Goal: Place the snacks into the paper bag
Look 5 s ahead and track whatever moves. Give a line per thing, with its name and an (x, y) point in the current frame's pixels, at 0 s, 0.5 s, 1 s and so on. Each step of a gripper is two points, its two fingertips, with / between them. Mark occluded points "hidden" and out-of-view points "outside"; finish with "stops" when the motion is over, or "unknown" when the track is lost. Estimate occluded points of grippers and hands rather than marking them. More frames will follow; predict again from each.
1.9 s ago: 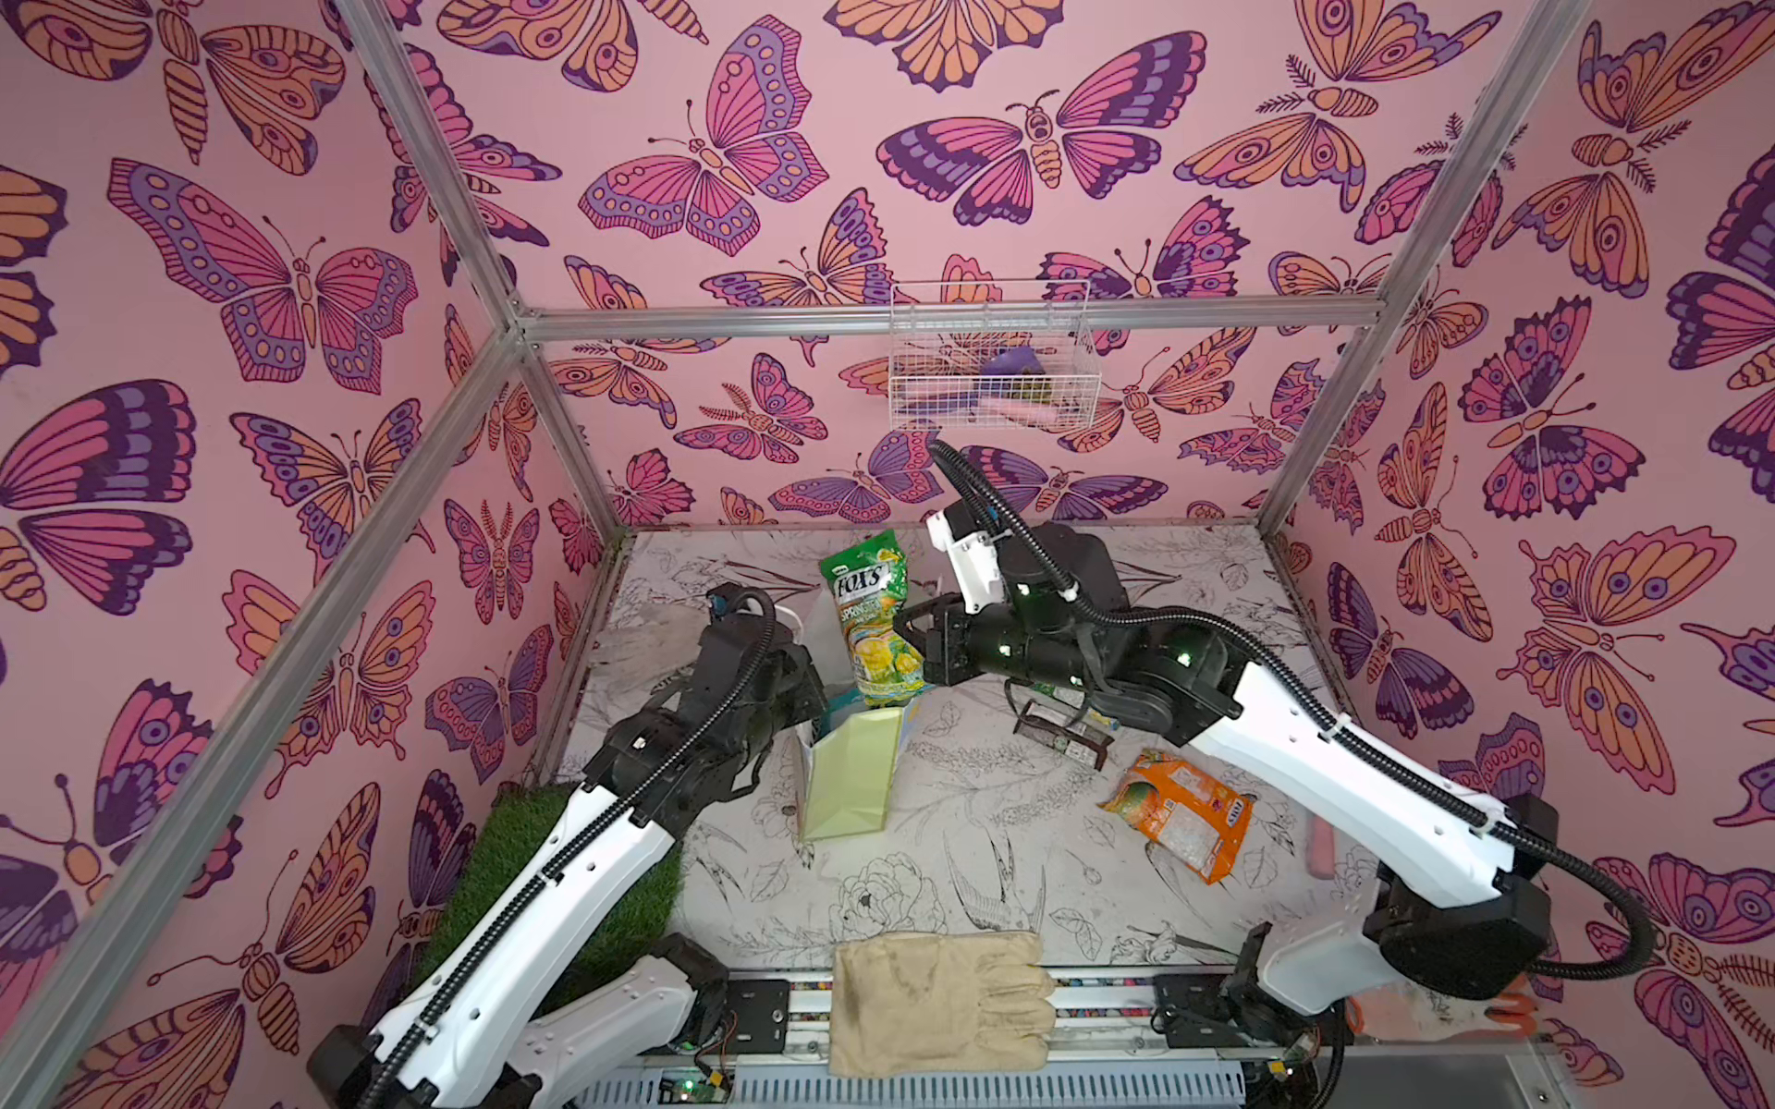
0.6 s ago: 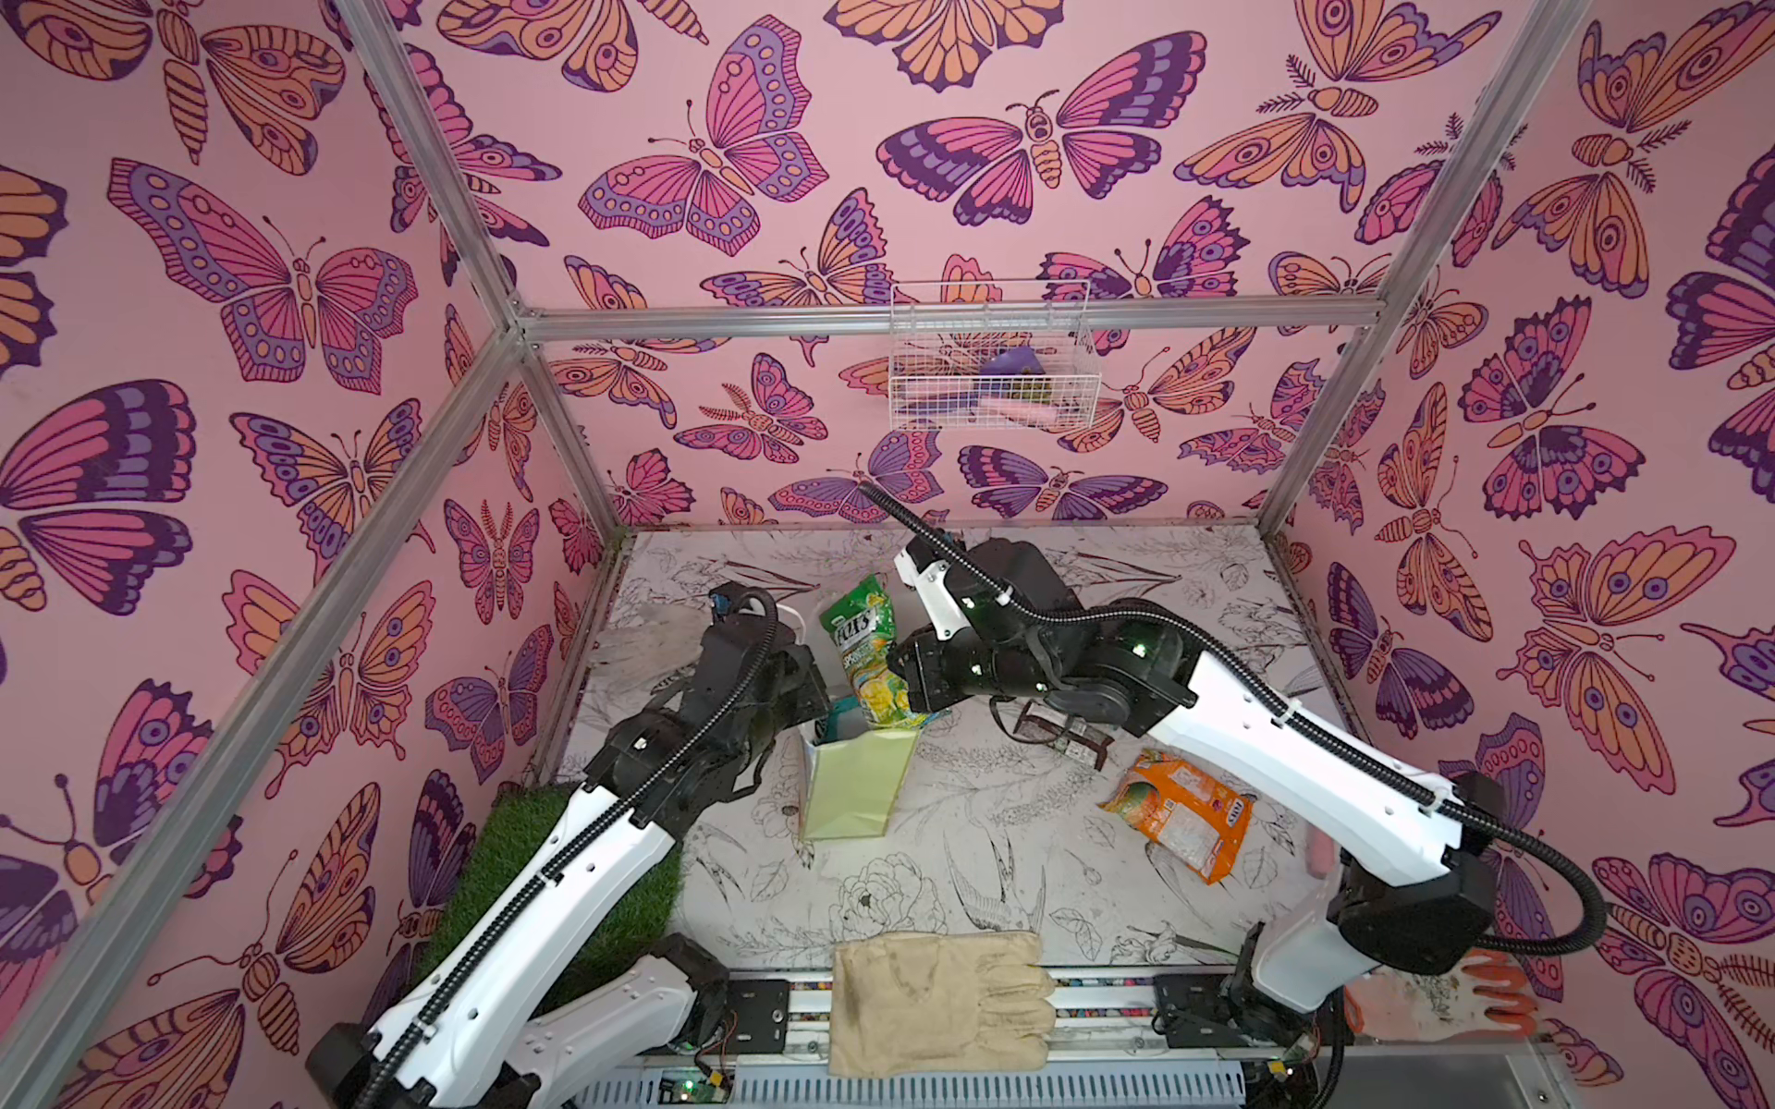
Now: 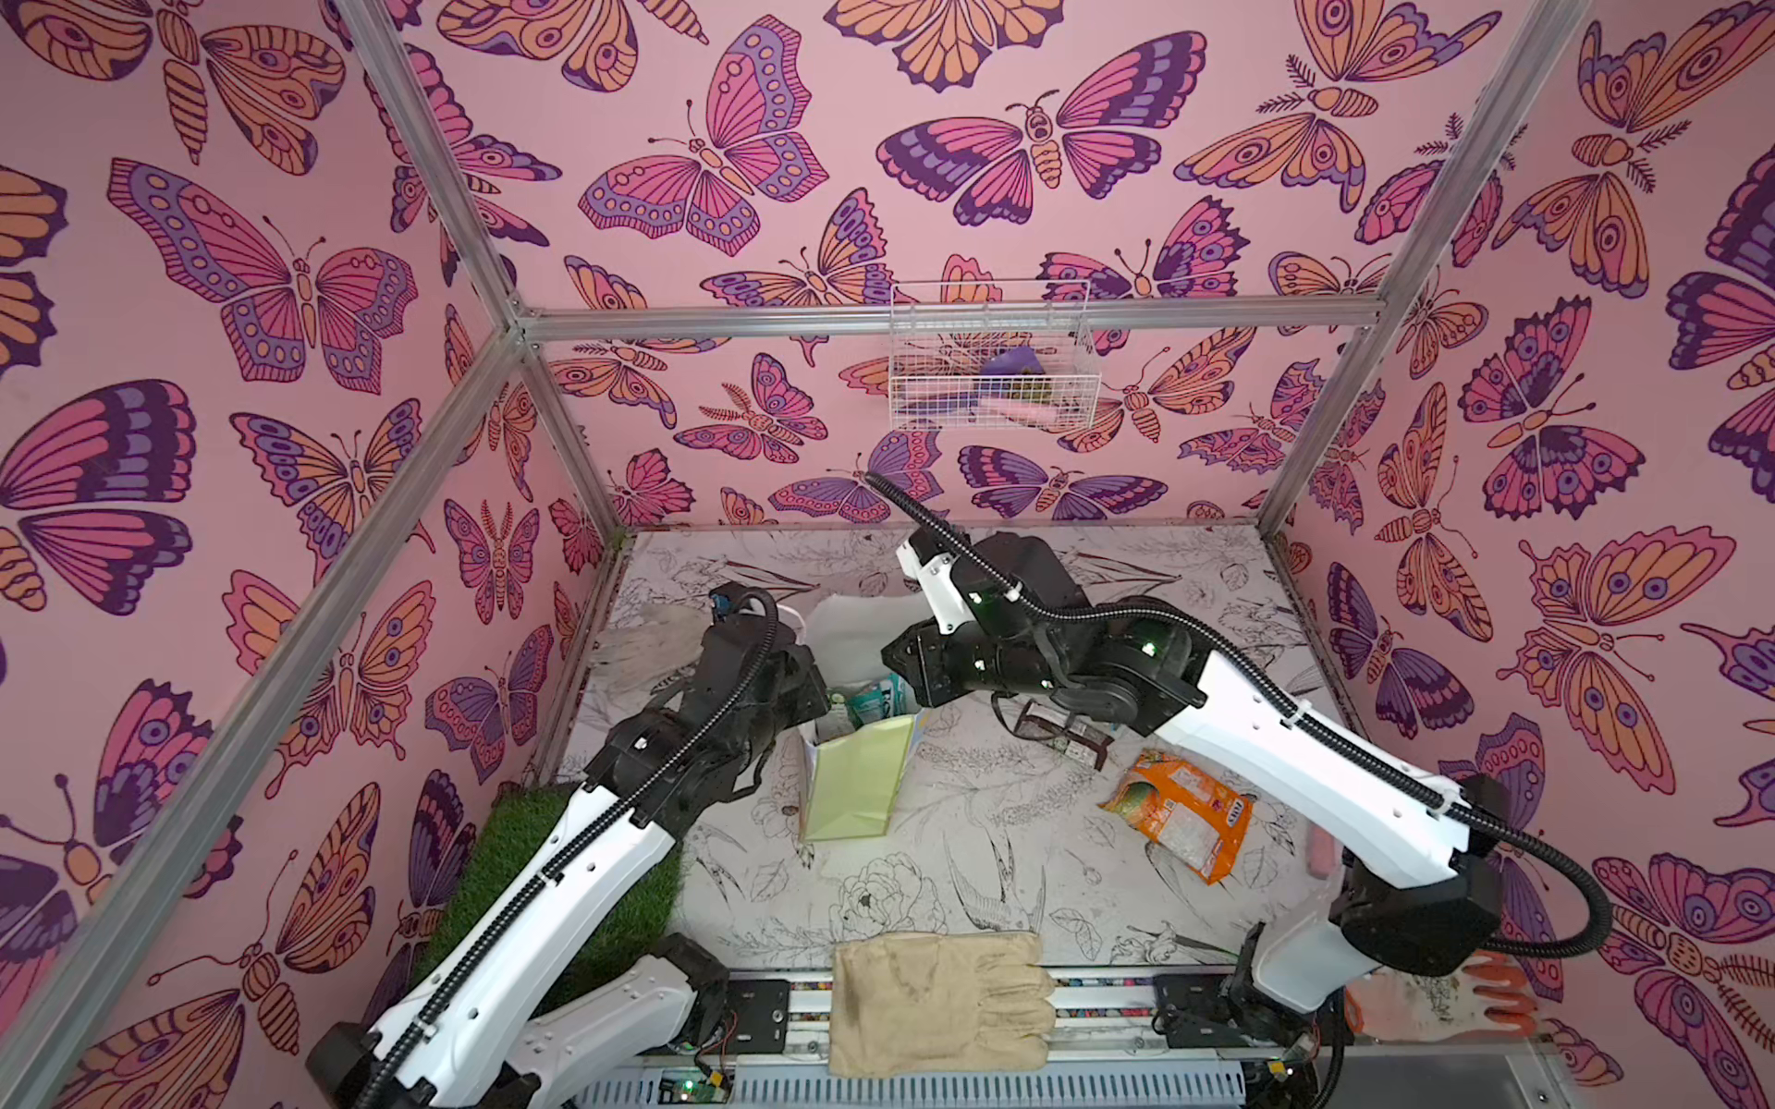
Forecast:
right gripper: (882, 652)/(901, 674) (901, 640)/(926, 668) (960, 644)/(984, 675) (1011, 646)/(1033, 681) (1052, 649)/(1072, 685) (1096, 654)/(1112, 690) (1131, 684)/(1146, 710) (1157, 737)/(1190, 729) (1159, 771)/(1195, 762) (1140, 785)/(1173, 768) (1157, 796)/(1190, 776)

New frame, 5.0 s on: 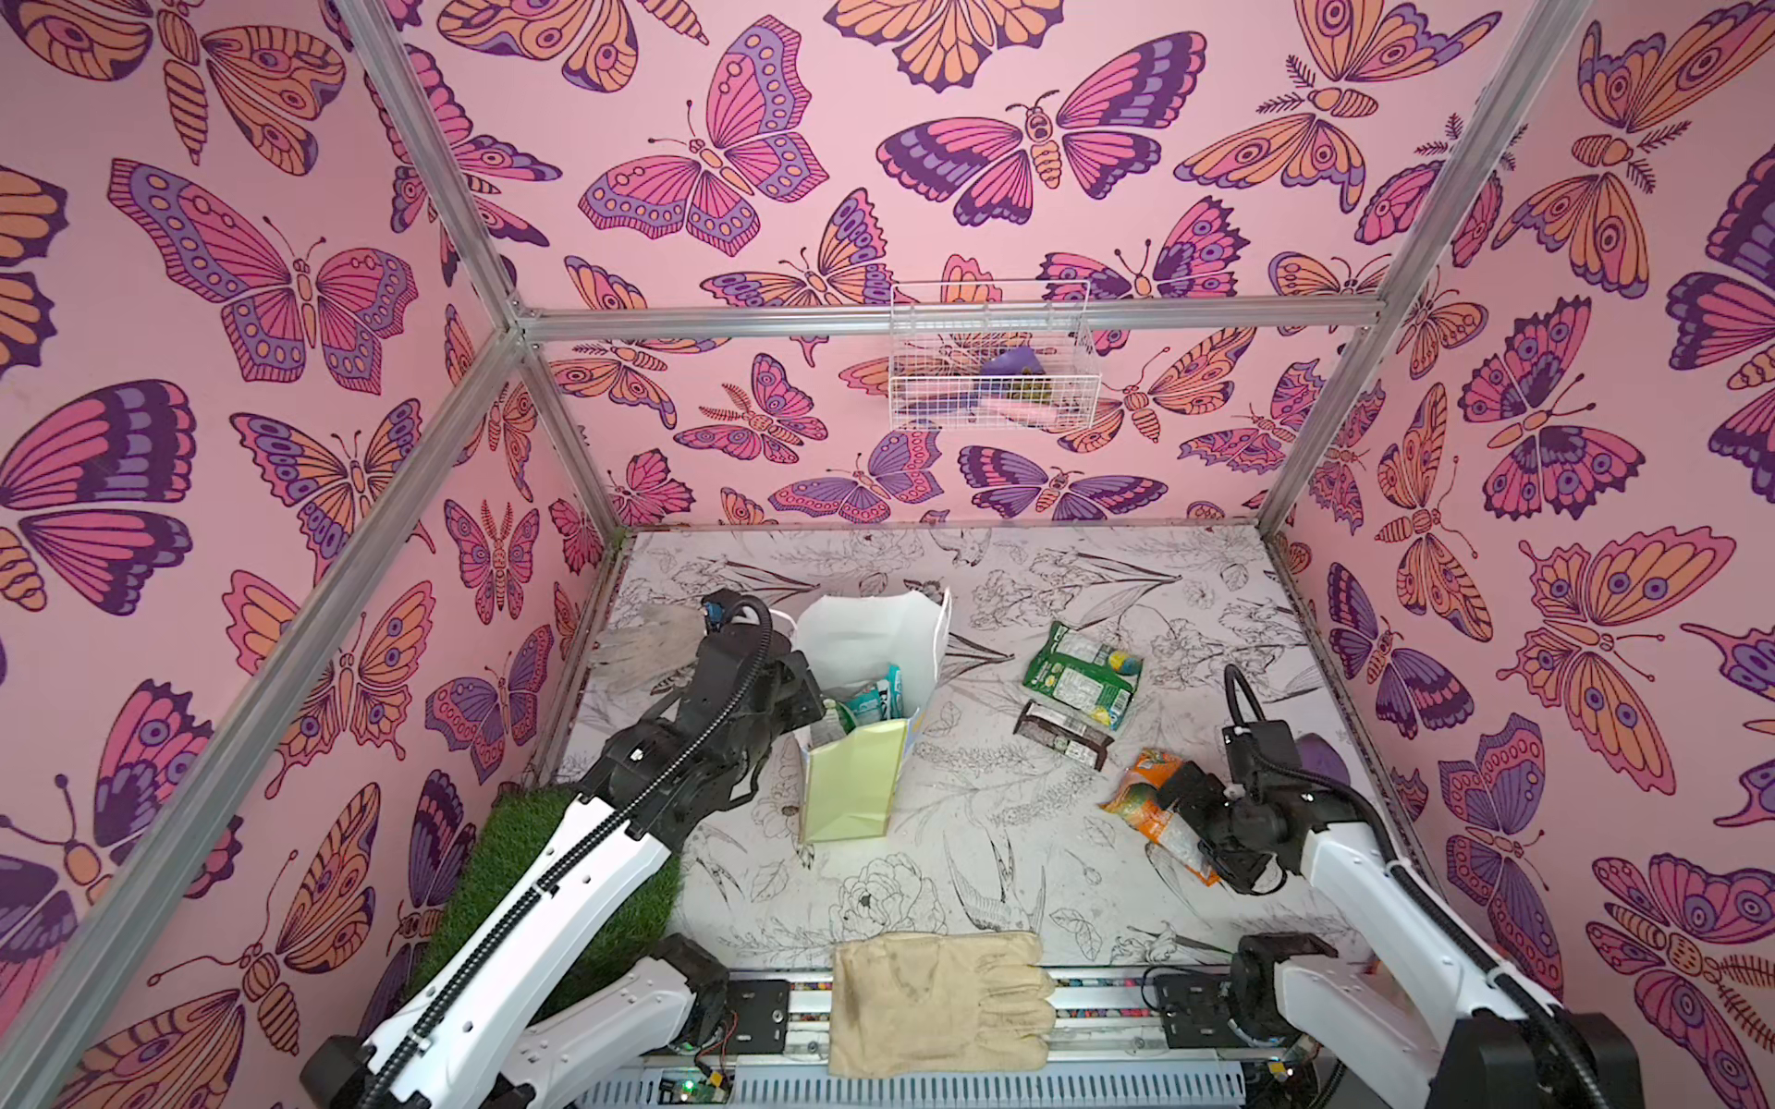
orange snack bag: (1176, 812) (1175, 807) (1166, 798) (1149, 783) (1132, 768) (1125, 765) (1119, 759) (1112, 744) (1136, 759) (1154, 787) (1151, 787)
dark brown chocolate bar: (1062, 735) (1062, 735) (1058, 732) (1048, 727) (1037, 721) (1033, 719) stops
right gripper: (1157, 796)/(1190, 776) (1169, 793)/(1203, 774) (1175, 799)/(1205, 782) (1171, 800)/(1195, 789) (1168, 801)/(1184, 796) (1169, 801)/(1183, 796) (1168, 795)/(1179, 790) (1156, 764)/(1165, 760) (1156, 723)/(1165, 717) (1154, 710)/(1170, 704) (1137, 768)/(1168, 829)

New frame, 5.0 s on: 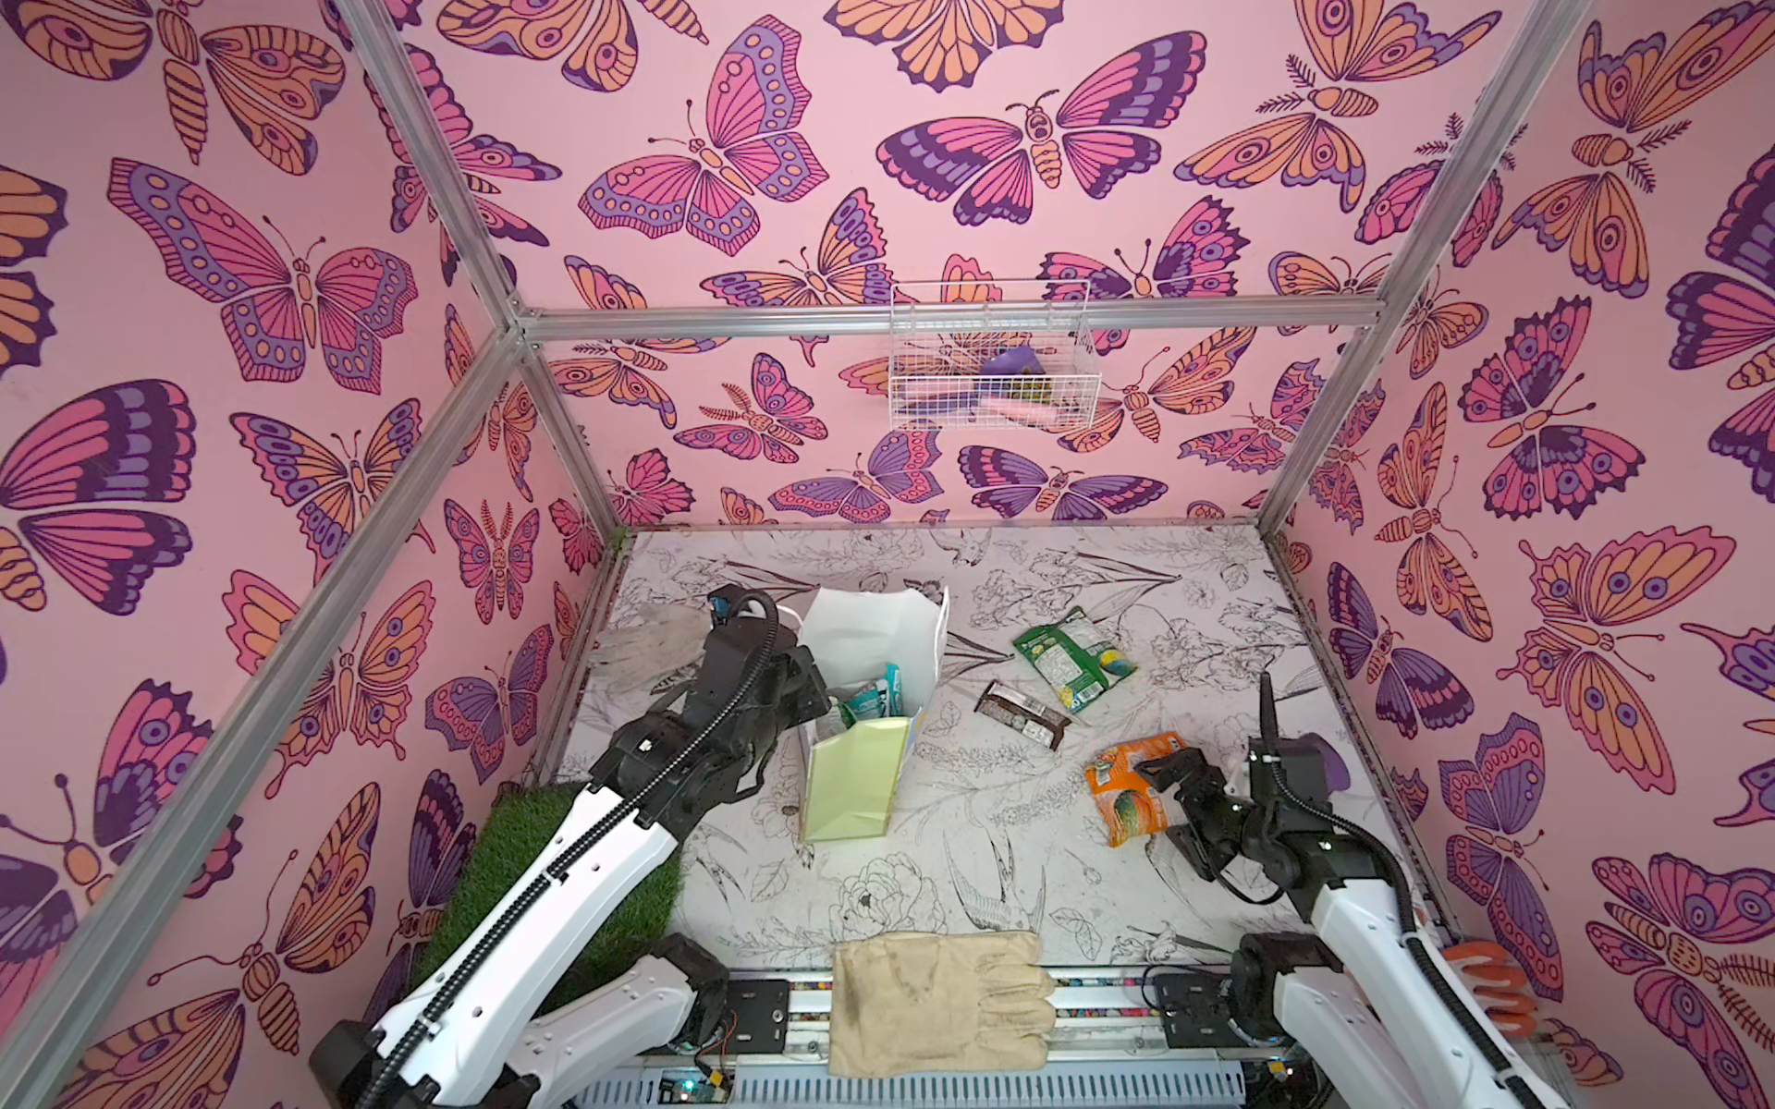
orange snack bag: (1151, 787) (1148, 785) (1138, 767) (1134, 761) (1144, 765) (1156, 727) (1150, 687) (1101, 641) (1054, 601) (1011, 586) (968, 571)
right gripper: (1137, 768)/(1168, 829) (1140, 785)/(1173, 846) (1136, 779)/(1161, 820) (1142, 778)/(1158, 796) (1154, 770)/(1165, 779) (1159, 724)/(1167, 732) (1153, 685)/(1159, 693) (1107, 642)/(1113, 652) (1062, 604)/(1067, 615) (1021, 591)/(1025, 602) (979, 577)/(982, 588)

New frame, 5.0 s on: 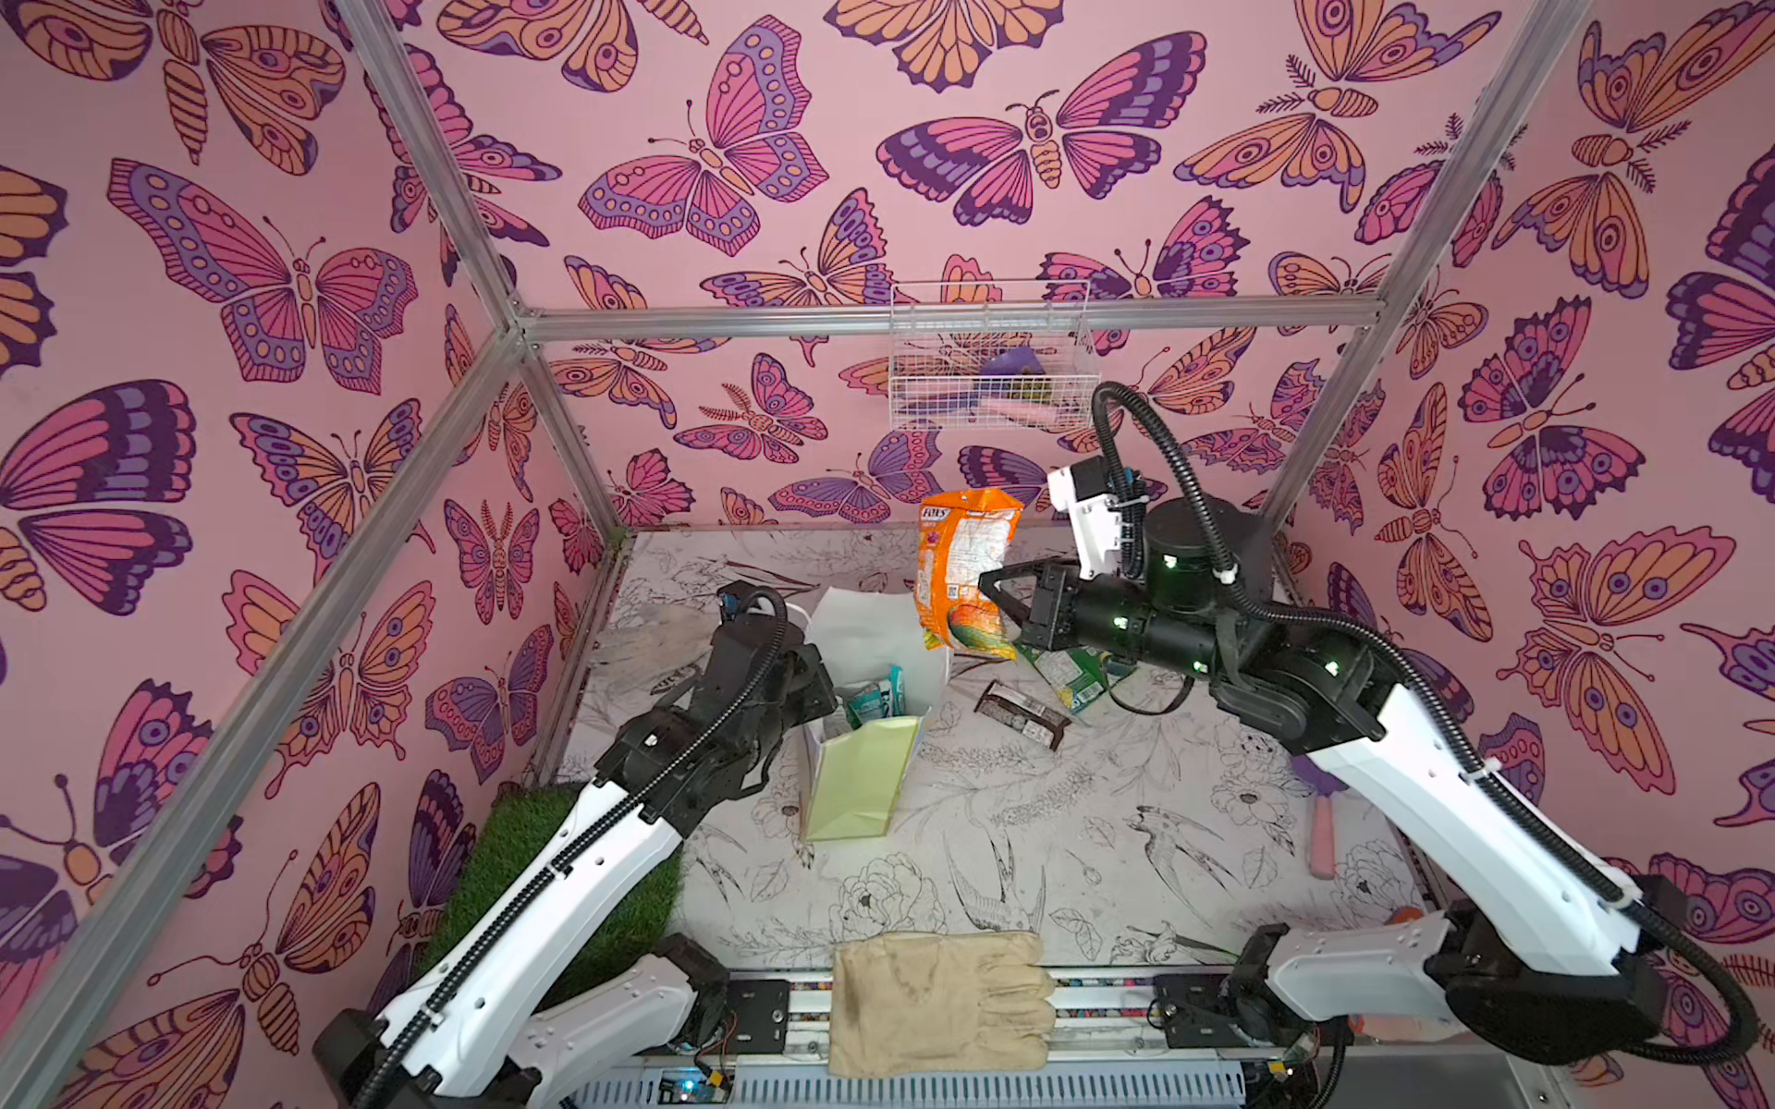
orange snack bag: (968, 571) (944, 573) (930, 572) (916, 576) (900, 585) (886, 593) (880, 602) (876, 615) (854, 715) stops
right gripper: (979, 577)/(982, 588) (949, 577)/(954, 588) (932, 573)/(938, 584) (919, 577)/(924, 588) (903, 589)/(908, 600) (889, 597)/(893, 609) (880, 609)/(883, 618) (874, 627)/(879, 638) (851, 629)/(874, 674) (854, 621)/(879, 668) (902, 610)/(924, 660)

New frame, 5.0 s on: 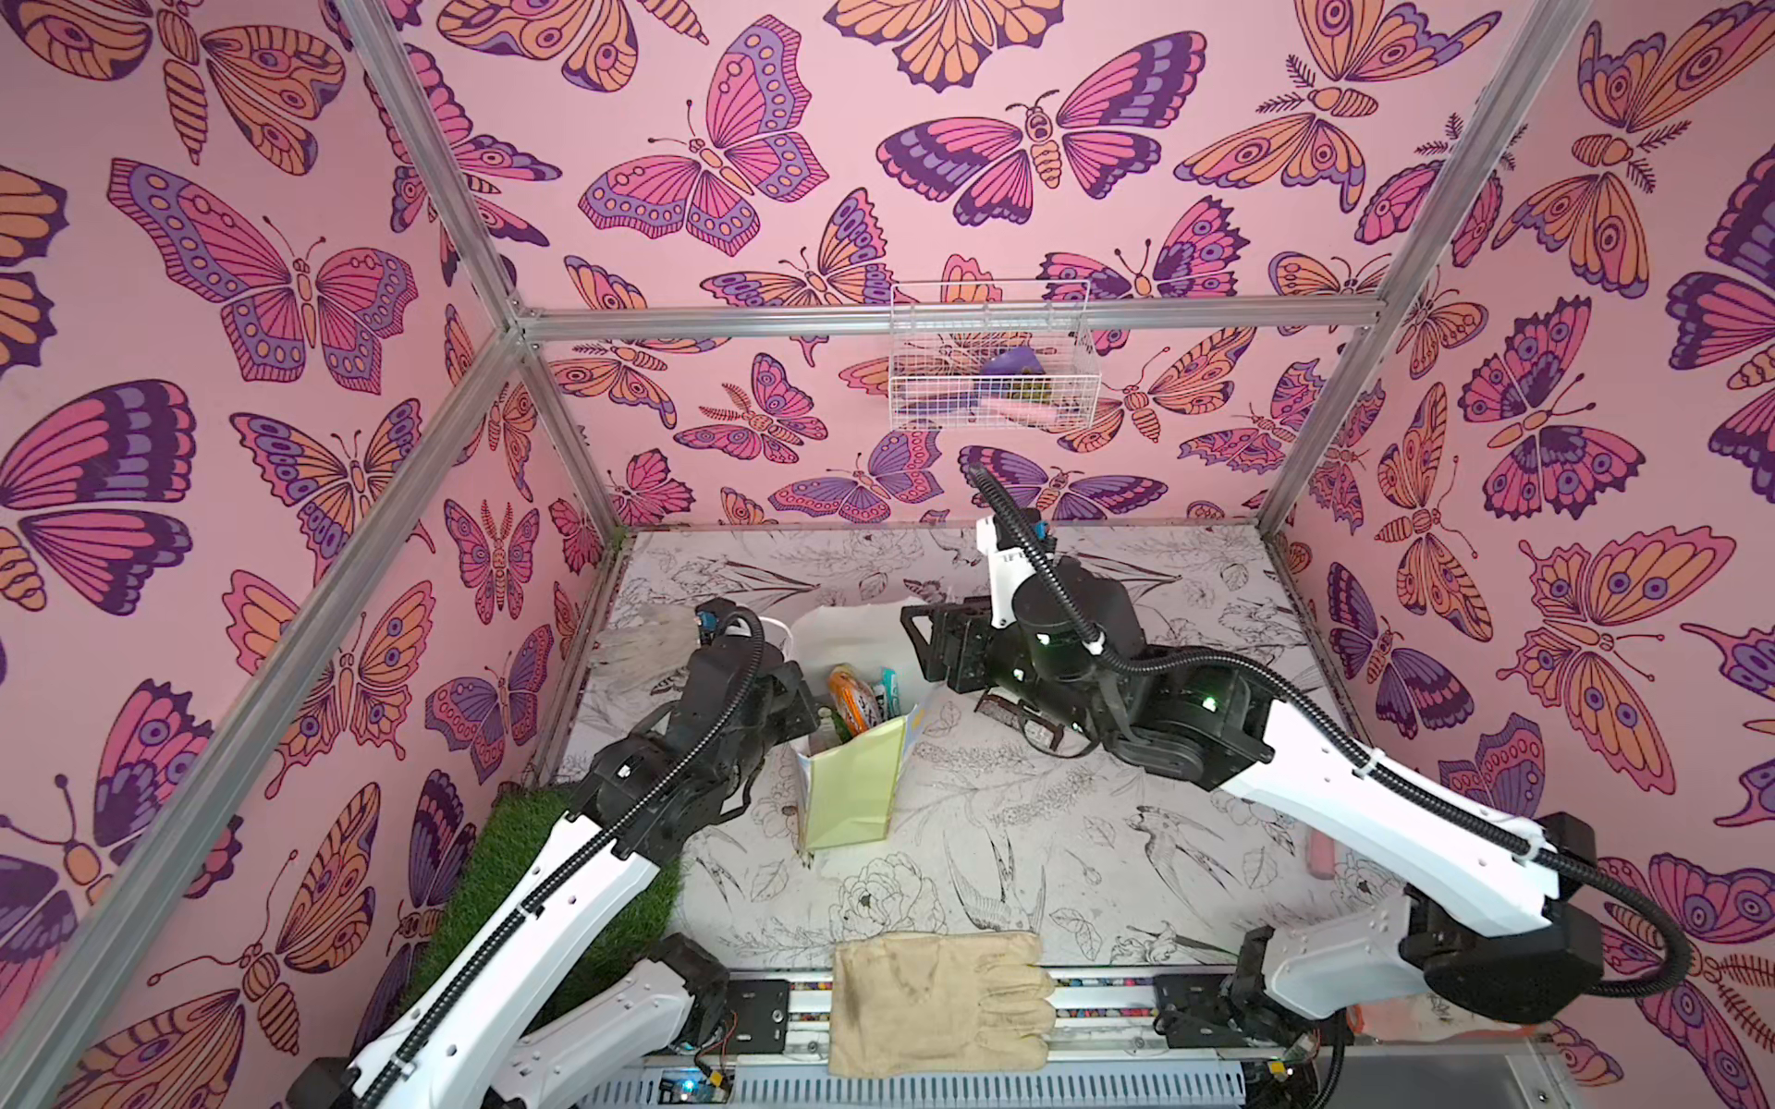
right gripper: (901, 610)/(924, 660) (1013, 621)/(1028, 670) (1096, 662)/(1094, 701) (1120, 679)/(1102, 713) (1132, 690)/(1101, 719) (1133, 696)/(1097, 722) (1138, 702)/(1100, 725) (1137, 702)/(1097, 724) (1132, 699)/(1090, 721) stops

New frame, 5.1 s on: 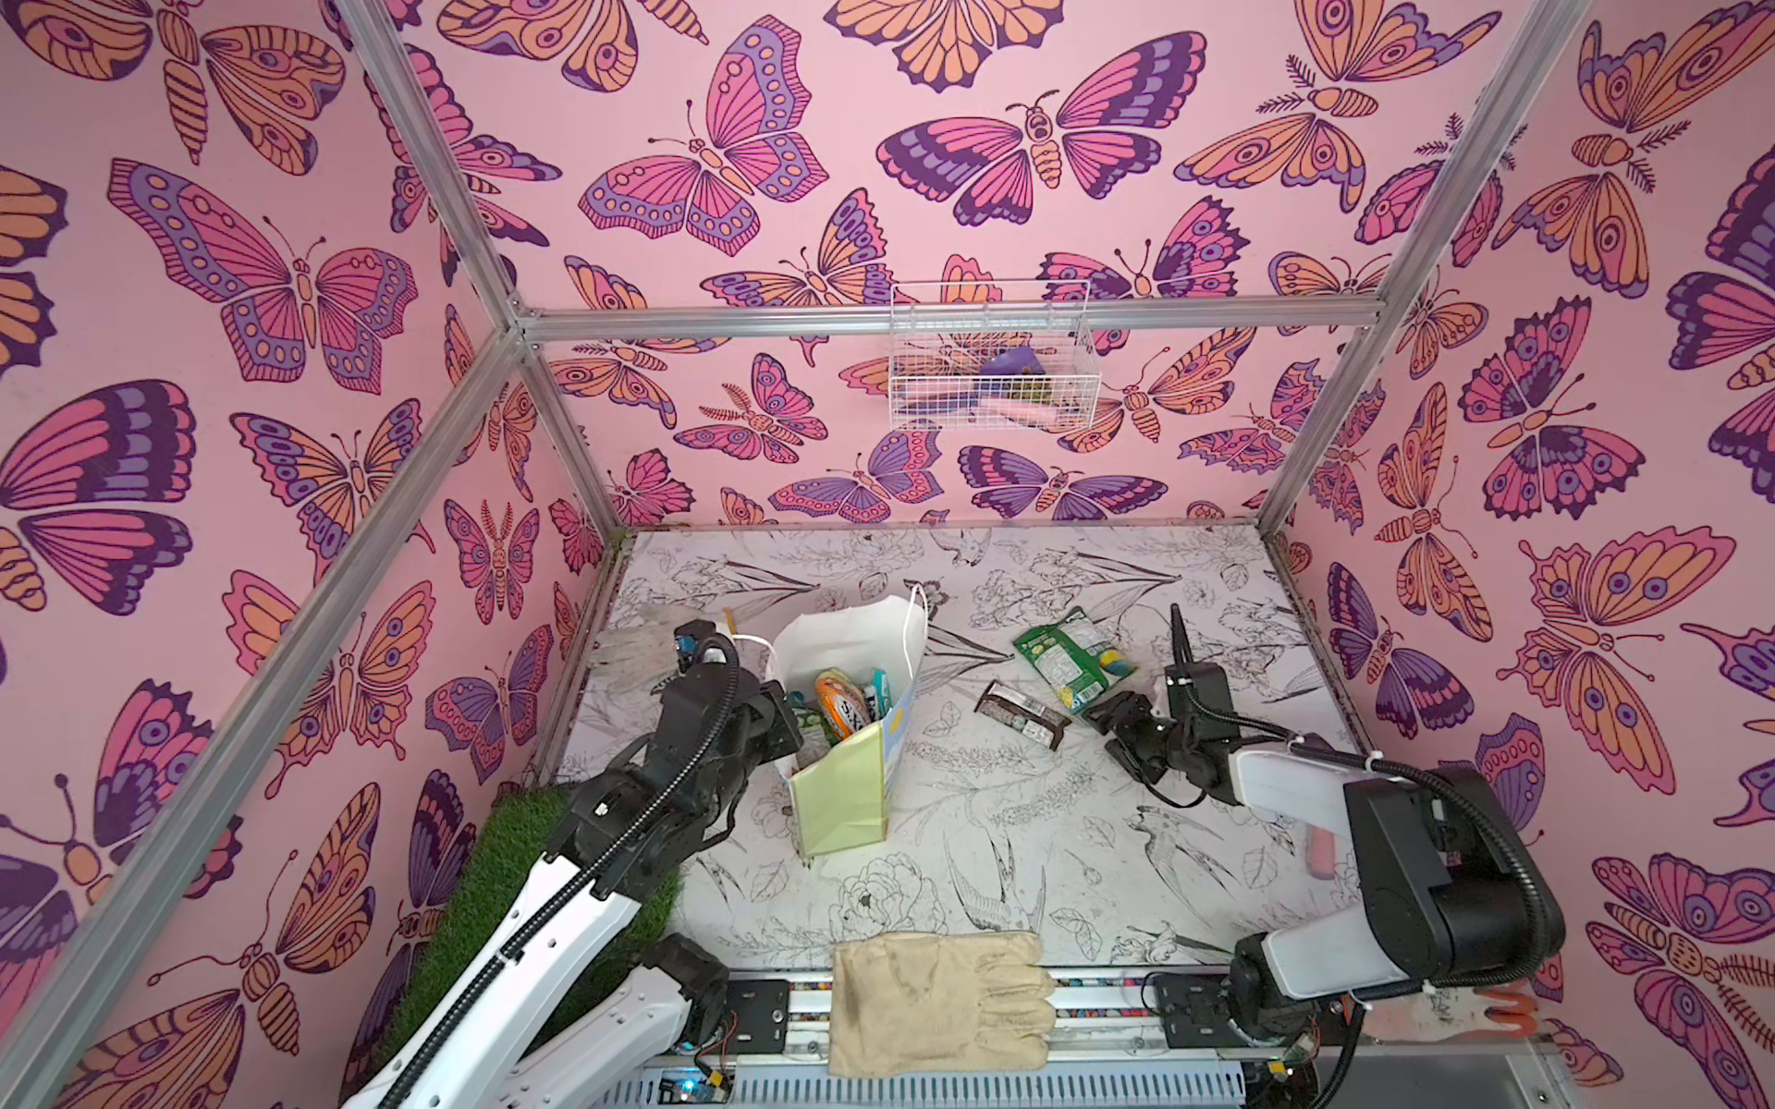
right gripper: (1126, 693)/(1082, 713) (1123, 687)/(1079, 703) (1118, 676)/(1076, 690) (1108, 671)/(1071, 684) (1097, 671)/(1073, 682) (1093, 682)/(1078, 692) (1097, 696)/(1086, 704) (1112, 689)/(1101, 696) (1108, 664)/(1098, 671) (1095, 634)/(1088, 643) (1082, 612)/(1076, 620)

